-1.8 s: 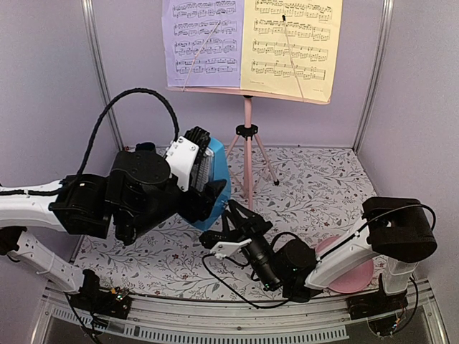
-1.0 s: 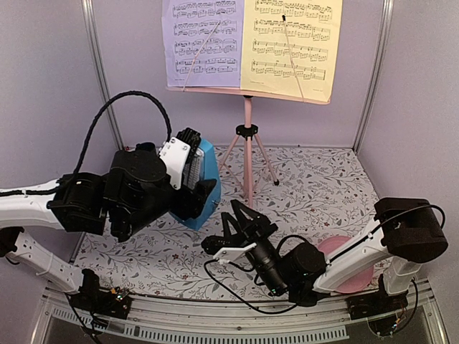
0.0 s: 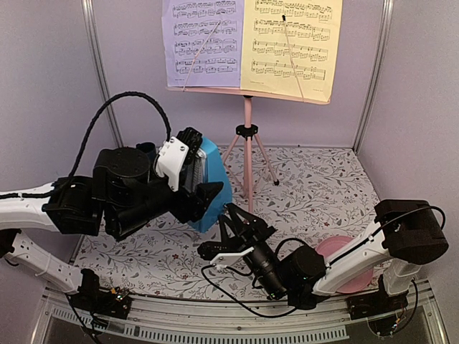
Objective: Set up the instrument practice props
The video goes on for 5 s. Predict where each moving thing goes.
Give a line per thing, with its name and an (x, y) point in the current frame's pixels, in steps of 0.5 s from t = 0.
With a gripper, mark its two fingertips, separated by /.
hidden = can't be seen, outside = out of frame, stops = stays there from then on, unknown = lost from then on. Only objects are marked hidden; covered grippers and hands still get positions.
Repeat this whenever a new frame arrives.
blue metronome: (207, 187) (202, 188) (201, 191) (201, 191) (202, 190) (203, 189) (204, 188) (208, 188) (213, 190) (212, 187) (211, 208)
clear plastic metronome cover: (196, 177) (188, 178) (187, 181) (186, 181) (186, 180) (186, 178) (189, 177) (193, 178) (196, 184) (196, 181) (200, 201)
robot's left gripper: (195, 165)/(220, 184) (189, 167)/(214, 185) (189, 170)/(213, 188) (189, 170)/(213, 188) (189, 168)/(214, 186) (189, 167)/(214, 185) (191, 165)/(215, 183) (196, 166)/(220, 186) (201, 167)/(225, 189) (202, 165)/(225, 185) (201, 189)/(221, 204)
robot's right gripper: (220, 216)/(228, 206) (222, 214)/(229, 206) (221, 215)/(228, 206) (219, 216)/(226, 207) (220, 214)/(225, 208) (222, 211)/(224, 209) (224, 209)/(224, 209) (228, 208)/(228, 208) (238, 206)/(238, 206) (236, 205)/(251, 194) (228, 222)/(259, 193)

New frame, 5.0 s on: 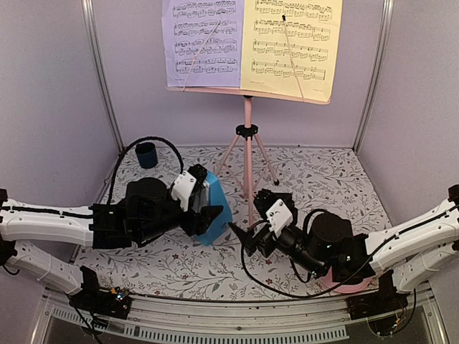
blue metronome: (211, 210) (221, 222) (232, 234) (235, 238) stops
clear plastic metronome cover: (201, 203) (213, 215) (225, 227) (227, 231) (227, 231) (227, 231) (226, 232) (225, 232) (223, 233) (216, 230) (191, 220)
robot's left gripper: (201, 191)/(221, 207) (216, 214)/(232, 230) (230, 219)/(245, 234) (227, 207)/(247, 228) (223, 209)/(236, 227) (225, 211)/(236, 226) (226, 211)/(235, 223) (224, 212)/(233, 224) (223, 214)/(231, 227) (218, 216)/(225, 229) (185, 196)/(195, 204)
robot's right gripper: (230, 222)/(260, 193) (253, 207)/(275, 191) (256, 203)/(276, 189) (246, 203)/(267, 190) (235, 206)/(256, 197) (237, 201)/(253, 200) (233, 208)/(249, 209) (232, 208)/(246, 210) (232, 212)/(241, 212) (239, 210)/(247, 209) (235, 210)/(244, 209)

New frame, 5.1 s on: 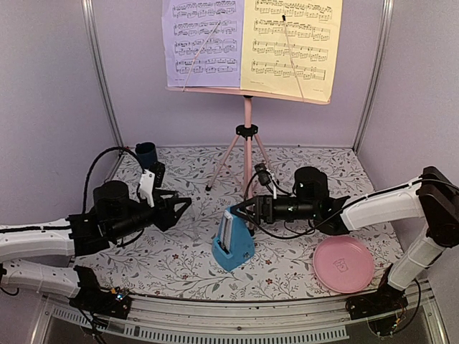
blue metronome: (233, 241) (232, 239) (230, 239) (229, 239) (228, 239) (227, 239) (218, 234) (209, 227) (210, 226) (217, 225) (217, 225)
clear plastic metronome cover: (186, 219) (172, 231) (169, 236) stops
robot's left gripper: (179, 195)/(190, 201) (166, 213)/(178, 215) (171, 214)/(182, 215) (167, 215)/(185, 218) (174, 198)/(186, 200) (179, 204)/(189, 206) (177, 211)/(185, 212) (184, 220)/(191, 222) (190, 233)/(195, 234) (197, 231)/(202, 233) (197, 227)/(202, 228)
robot's right gripper: (233, 211)/(242, 209) (226, 206)/(237, 203) (225, 209)/(237, 205) (231, 207)/(244, 203) (256, 234)/(266, 232) (253, 253)/(257, 252) (238, 238)/(241, 237) (221, 218)/(225, 218) (219, 213)/(225, 212) (229, 203)/(244, 200) (217, 216)/(231, 210)

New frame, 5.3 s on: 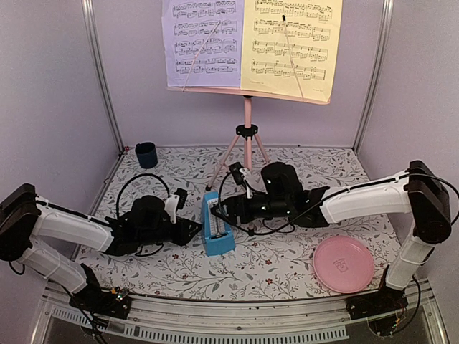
robot's left gripper: (197, 226)/(202, 227) (197, 226)/(202, 227) (197, 225)/(202, 226) (197, 225)/(202, 226) (195, 224)/(204, 226) (191, 220)/(201, 222) (189, 218)/(199, 221) (178, 204)/(189, 206) (147, 186)/(157, 185) (141, 168)/(155, 167) (140, 171)/(161, 169)
robot's right gripper: (212, 211)/(226, 206) (215, 210)/(226, 206) (219, 210)/(227, 207) (216, 213)/(228, 208) (219, 206)/(233, 202) (230, 206)/(241, 203) (247, 206)/(257, 204) (268, 205)/(279, 204) (295, 187)/(306, 187) (316, 172)/(327, 173) (332, 167)/(347, 172)

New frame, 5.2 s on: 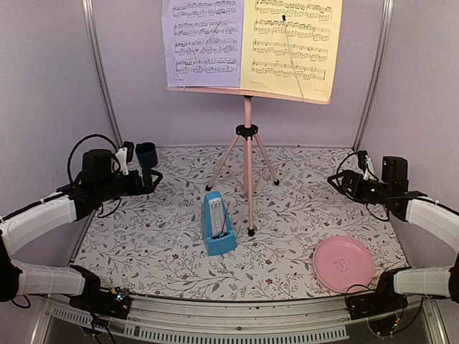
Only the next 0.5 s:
robot's left gripper: (140, 179)/(161, 176) (140, 197)/(160, 193)
robot's right gripper: (329, 179)/(344, 187) (329, 191)/(344, 200)

